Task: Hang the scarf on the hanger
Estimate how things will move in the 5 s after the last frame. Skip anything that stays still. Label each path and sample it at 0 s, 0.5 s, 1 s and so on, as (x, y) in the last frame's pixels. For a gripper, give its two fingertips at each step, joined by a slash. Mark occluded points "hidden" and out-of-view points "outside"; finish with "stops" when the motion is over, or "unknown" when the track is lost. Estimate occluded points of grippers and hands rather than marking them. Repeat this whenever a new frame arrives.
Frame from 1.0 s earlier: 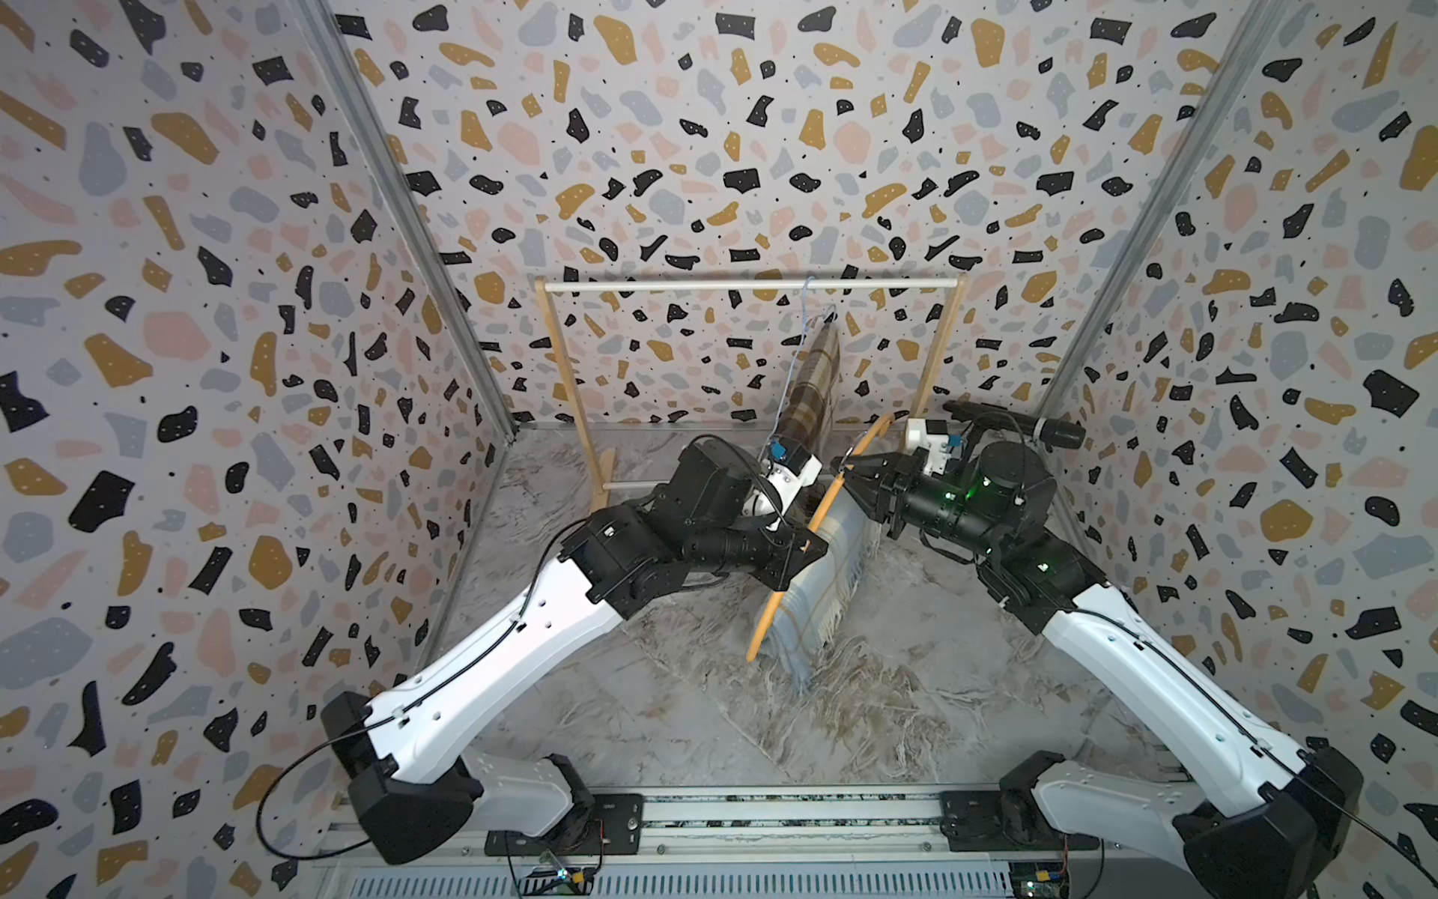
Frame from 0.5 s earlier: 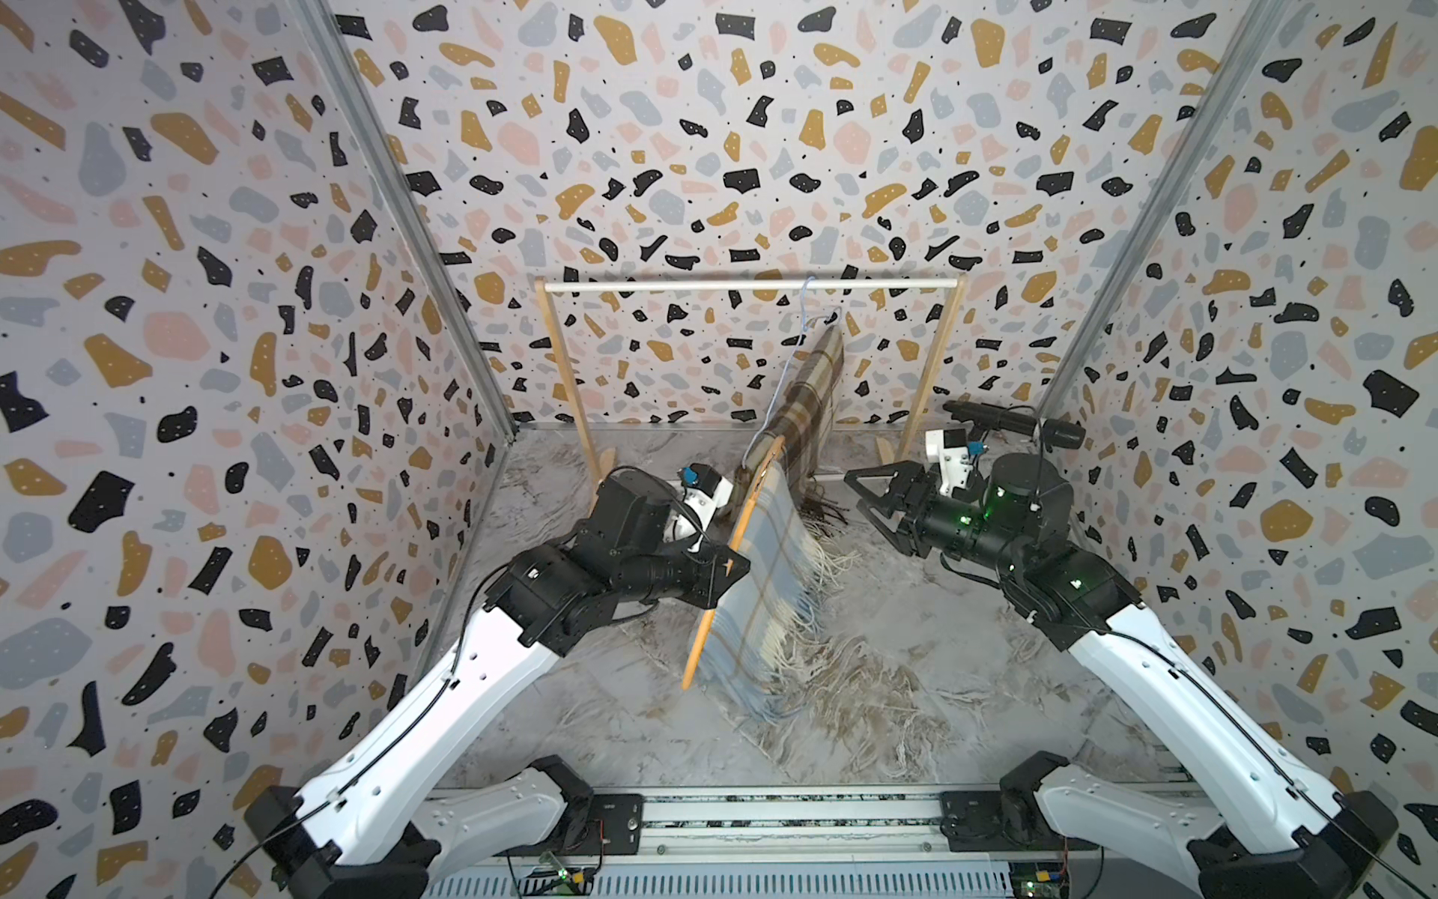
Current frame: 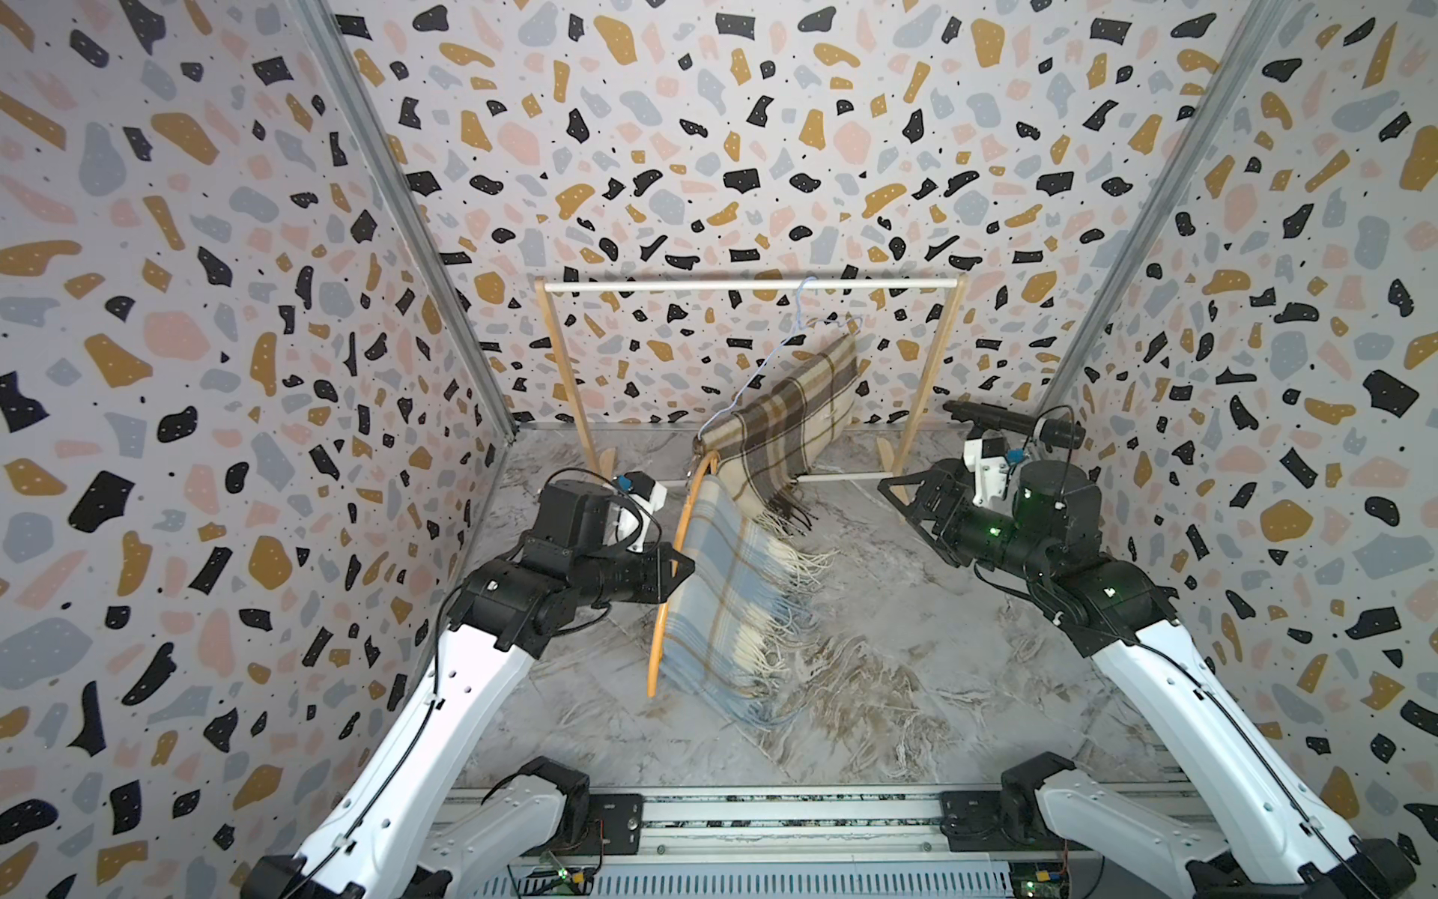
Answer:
orange wooden hanger: (674, 571) (633, 580) (614, 503) (627, 442) (637, 397) (648, 391) (668, 391) stops
light blue plaid scarf: (730, 602) (686, 601) (622, 547) (646, 487) (652, 444) (662, 440) (685, 439) stops
robot's left gripper: (689, 566)/(693, 566) (648, 586)/(652, 585) (629, 499)/(633, 498) (646, 416)/(650, 415) (653, 368)/(657, 366) (661, 370)/(665, 368) (686, 376)/(689, 375) (662, 391)/(684, 381) (582, 463)/(630, 448) (526, 559)/(589, 535) (522, 585)/(585, 559)
robot's right gripper: (880, 484)/(908, 516) (886, 495)/(916, 527) (890, 500)/(921, 528) (889, 504)/(918, 529) (887, 505)/(916, 530) (888, 505)/(916, 530) (887, 506)/(915, 532) (894, 507)/(925, 531) (931, 512)/(981, 521) (990, 531)/(1061, 540) (993, 578)/(1059, 589)

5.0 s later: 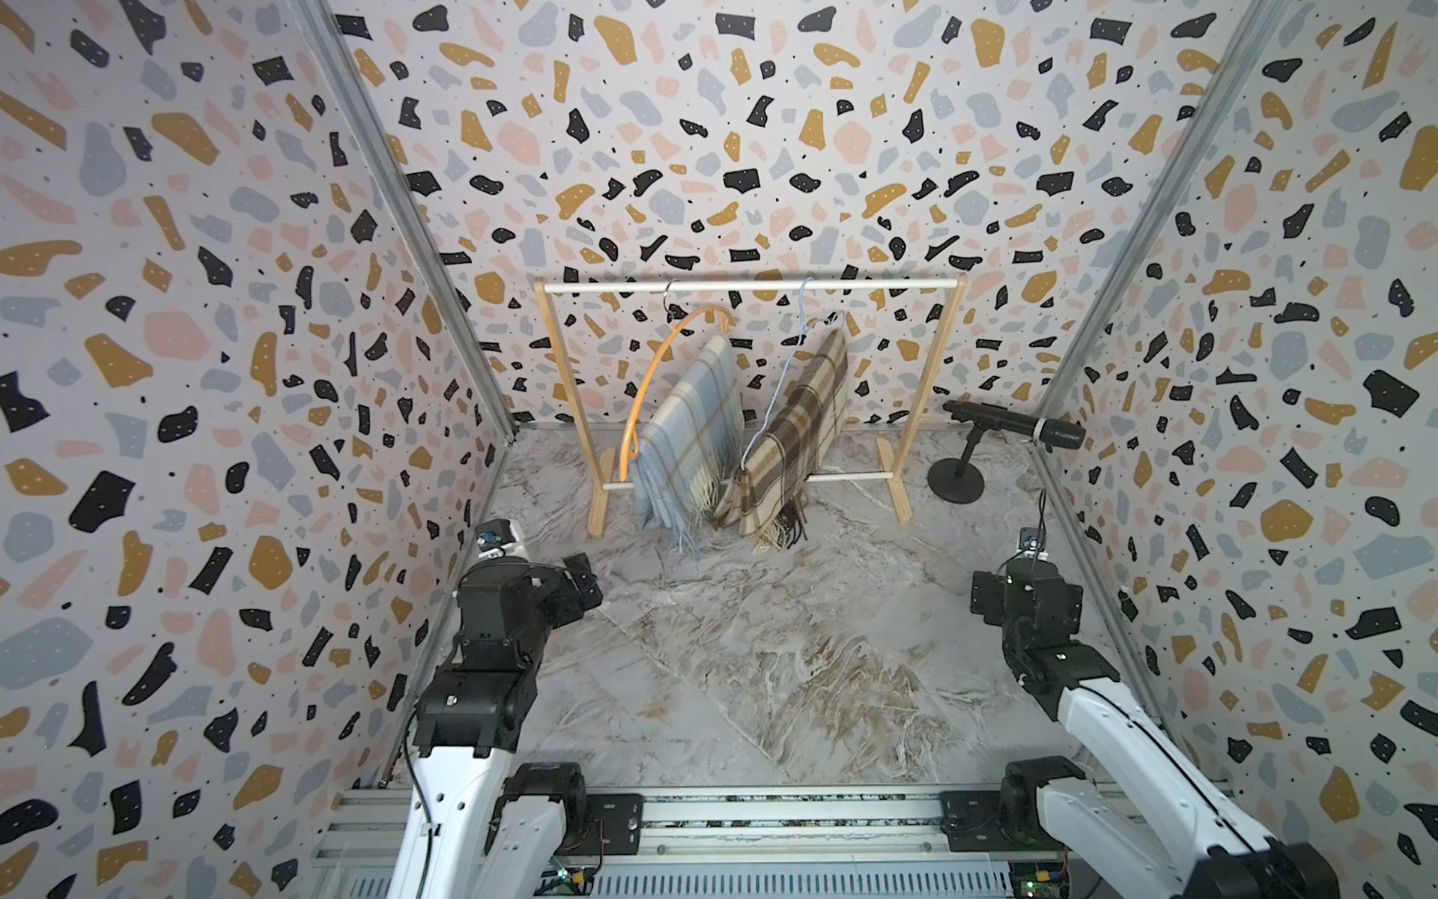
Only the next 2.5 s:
robot's left gripper: (522, 584)/(584, 558) (522, 582)/(585, 558) (527, 576)/(589, 553) (524, 596)/(582, 573) (553, 574)/(609, 564) (563, 560)/(618, 555)
robot's right gripper: (992, 575)/(1059, 586) (995, 572)/(1056, 588) (964, 568)/(1022, 577) (960, 560)/(1016, 567) stops

